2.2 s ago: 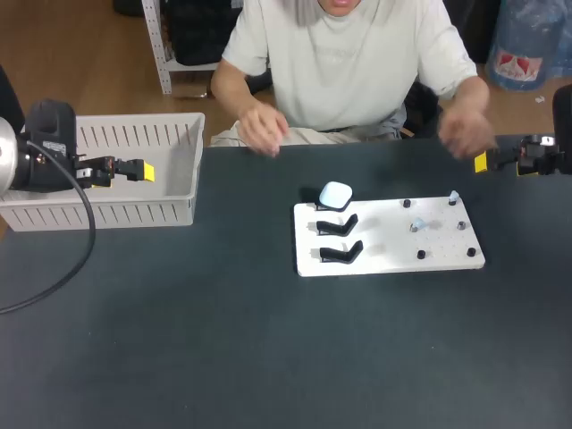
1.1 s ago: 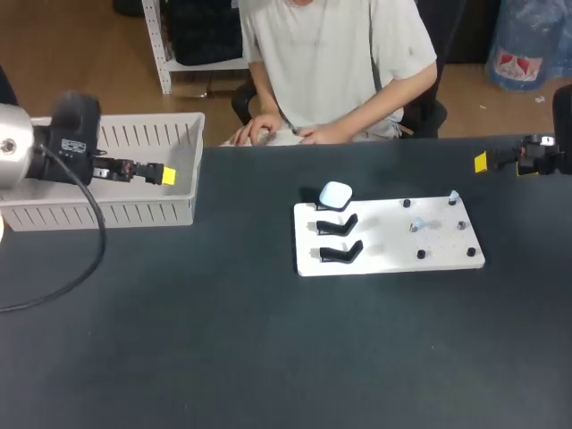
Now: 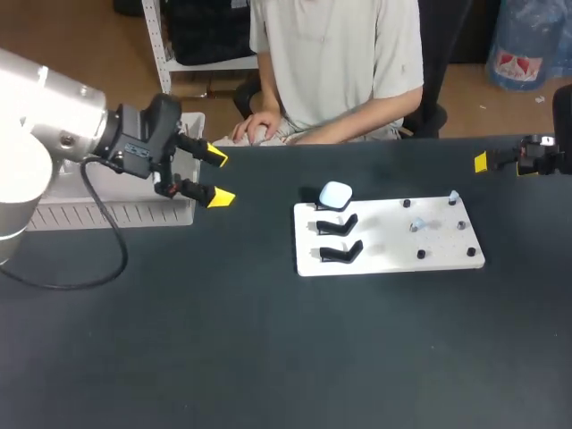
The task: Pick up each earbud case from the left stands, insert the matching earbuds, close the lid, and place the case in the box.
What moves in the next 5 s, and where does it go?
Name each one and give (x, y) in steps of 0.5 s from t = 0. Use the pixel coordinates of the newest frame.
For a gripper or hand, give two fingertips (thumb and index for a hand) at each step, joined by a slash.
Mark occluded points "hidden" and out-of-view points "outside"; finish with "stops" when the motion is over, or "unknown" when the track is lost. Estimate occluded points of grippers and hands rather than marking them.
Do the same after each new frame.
light blue earbud case: (335, 195) (335, 195) (335, 195) (335, 195) (335, 195) (335, 195) (335, 195) (335, 195) (335, 193) (319, 166) (304, 156)
hand on the left: (268, 138)/(251, 143) (267, 138)/(250, 143) (278, 129)/(269, 142) (291, 132)/(277, 139) (303, 126)/(284, 137) outside outside outside outside (260, 113)/(241, 117) (256, 111)/(240, 116)
hand on the right: (290, 140)/(295, 146) (299, 128)/(305, 136) (308, 132)/(312, 140) (301, 141)/(305, 148) (311, 143)/(313, 149) outside outside outside outside (311, 133)/(316, 140) (321, 132)/(325, 141)
robot's left gripper: (223, 162)/(229, 198) (262, 169)/(261, 202) (290, 185)/(289, 202) (311, 186)/(309, 203) (320, 188)/(317, 205) (327, 190)/(325, 203) (332, 192)/(331, 205) (333, 193)/(332, 204) (335, 195)/(335, 203) (320, 167)/(319, 175) (307, 153)/(305, 162)

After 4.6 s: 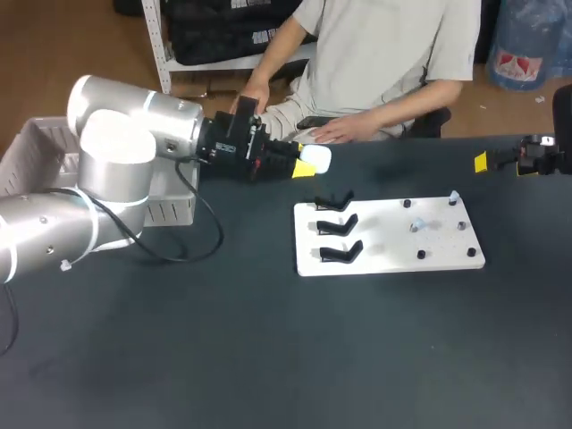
light blue earbud case: (315, 159) (301, 156) (301, 159) (306, 164) (319, 170) (327, 174) stops
hand on the right: (311, 133)/(316, 140) (324, 132)/(328, 141) (320, 135)/(330, 141) (320, 136)/(332, 141) (323, 136)/(336, 141) stops
robot's left gripper: (316, 160)/(316, 168) (305, 156)/(303, 165) (302, 160)/(302, 169) (317, 164)/(317, 174) (329, 171)/(328, 182) stops
robot's right gripper: (480, 168)/(519, 171) (480, 168)/(519, 171) (480, 168)/(519, 171) (473, 169)/(512, 169) (443, 183)/(481, 176) (392, 190)/(432, 179) (354, 189)/(395, 177) (337, 188)/(377, 176) (335, 187)/(376, 176) (335, 169)/(376, 161) (386, 155)/(430, 143)

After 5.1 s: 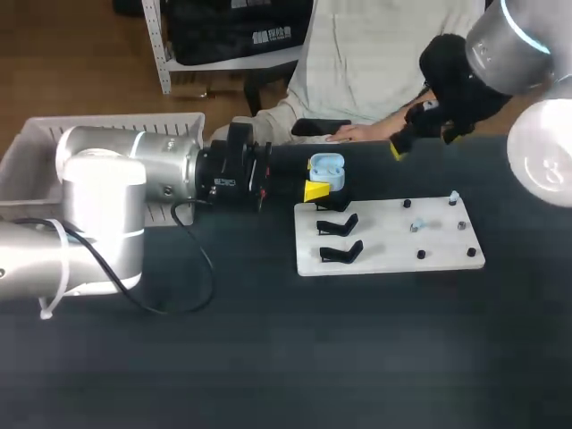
light blue earbud: (454, 197) (454, 197) (454, 197) (454, 197) (454, 197) (454, 197) (455, 196) (455, 193) (449, 175) (413, 163) (388, 161)
robot's right gripper: (401, 156)/(447, 141) (439, 183)/(488, 163) (448, 195)/(481, 183) (450, 200)/(471, 192) (447, 202)/(471, 193) (449, 202)/(468, 195) (448, 202)/(466, 195) (454, 201)/(462, 198) (448, 177)/(457, 174) (415, 166)/(426, 165) (378, 166)/(390, 165)

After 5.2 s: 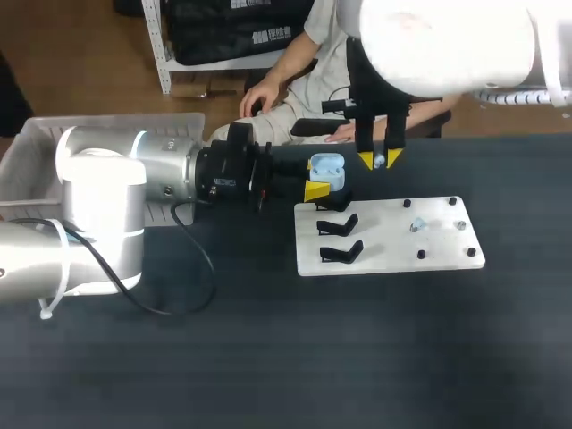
light blue earbud case: (327, 173) (328, 173) (332, 174) (339, 180) (341, 184) stops
light blue earbud: (379, 161) (369, 150) (355, 150) (354, 153) (353, 166) (349, 175) (348, 179) stops
hand on the right: (325, 139)/(336, 141) (325, 139)/(336, 141) (325, 139)/(336, 141) (324, 139)/(336, 141) (324, 139)/(335, 142) (319, 138)/(328, 142) (305, 133)/(307, 141) (300, 123)/(299, 132) (299, 118)/(299, 126) (305, 120)/(305, 128) (315, 123)/(315, 130)
robot's left gripper: (330, 176)/(329, 186) (330, 176)/(329, 186) (335, 177)/(334, 188) (342, 182)/(341, 193) (344, 188)/(343, 198) stops
robot's right gripper: (378, 165)/(389, 164) (364, 156)/(375, 158) (354, 154)/(364, 158) (355, 158)/(365, 162) (354, 171)/(363, 175) (350, 179)/(359, 183) (350, 183)/(358, 187) (351, 183)/(359, 187) (350, 183)/(359, 187) (348, 185)/(356, 188) (330, 166)/(365, 182)

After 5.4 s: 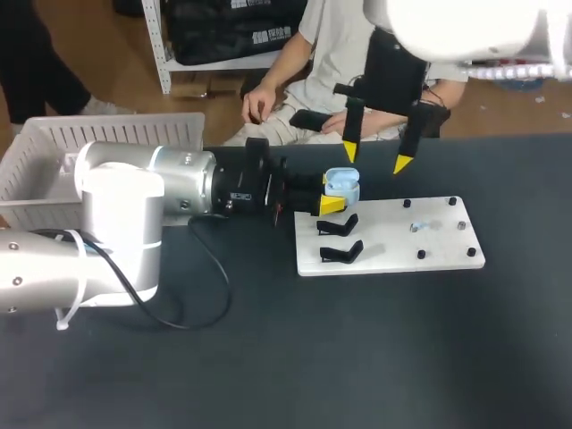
hand on the left: (265, 120)/(256, 121) (263, 120)/(252, 122) stops
robot's right gripper: (360, 162)/(397, 171) (408, 184)/(436, 186) (425, 214)/(450, 214) (423, 224)/(448, 223) (417, 225)/(440, 224) (415, 224)/(436, 223) (416, 225)/(433, 225) (416, 228)/(432, 228) stops

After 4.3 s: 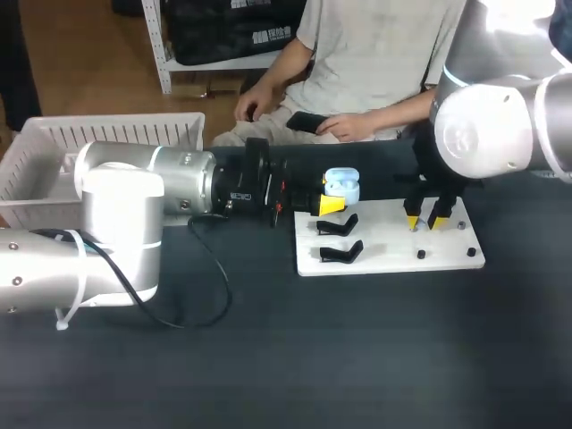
light blue earbud: (418, 223) (418, 223) (420, 223) (423, 214) (431, 188) (391, 178) (376, 177) (362, 176) (347, 175) (339, 177) (337, 178)
hand on the left: (256, 119)/(244, 122) (266, 115)/(248, 121) (266, 116)/(248, 122) (266, 116)/(248, 122) (265, 116)/(248, 122) (265, 117)/(248, 122) (262, 114)/(251, 121) (260, 112)/(254, 120) (262, 112)/(253, 118) (265, 114)/(254, 119) (266, 114)/(258, 117)
robot's right gripper: (416, 227)/(431, 228) (416, 228)/(430, 228) (418, 228)/(427, 229) (420, 219)/(429, 219) (427, 192)/(437, 192) (387, 185)/(398, 183) (376, 180)/(387, 178) (359, 184)/(369, 180) (345, 181)/(356, 178) (337, 184)/(348, 180) (337, 186)/(347, 182)

